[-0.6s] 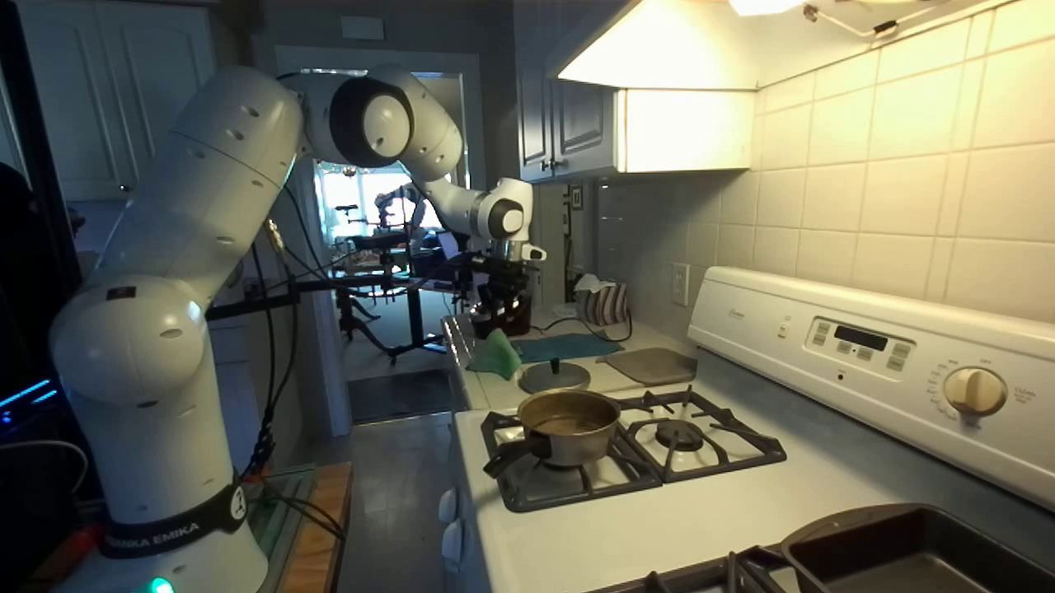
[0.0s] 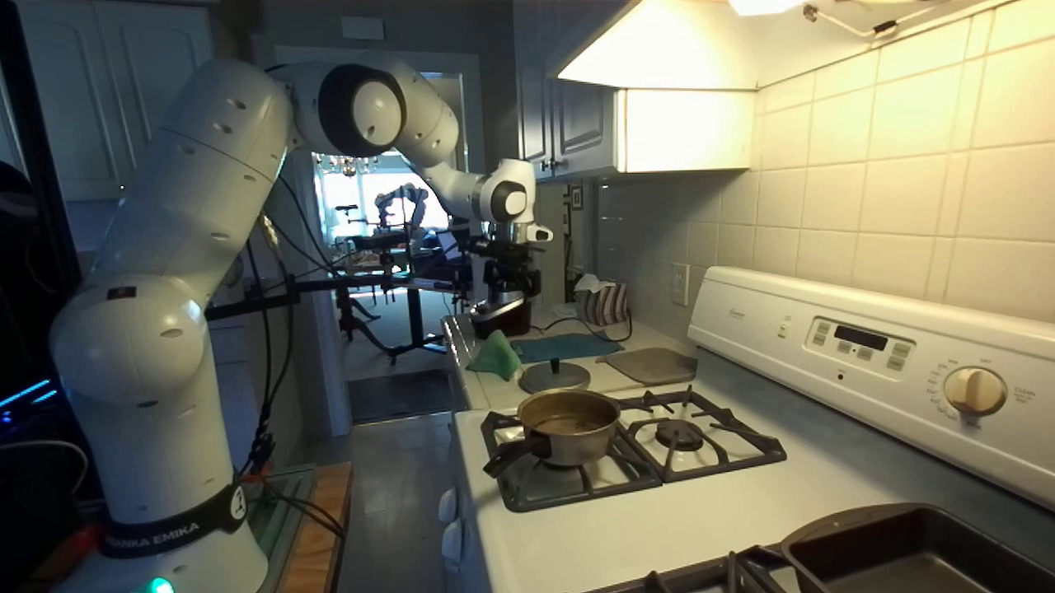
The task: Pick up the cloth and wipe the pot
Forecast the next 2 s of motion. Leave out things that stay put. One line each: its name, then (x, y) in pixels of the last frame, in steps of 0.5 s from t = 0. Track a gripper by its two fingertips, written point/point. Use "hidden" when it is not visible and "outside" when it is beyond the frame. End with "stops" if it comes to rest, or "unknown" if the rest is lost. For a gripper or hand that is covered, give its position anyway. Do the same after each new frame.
gripper: (526, 309)/(498, 302) (541, 306)/(517, 297) (547, 315)/(531, 303) (537, 322)/(528, 311) (530, 324)/(524, 313)

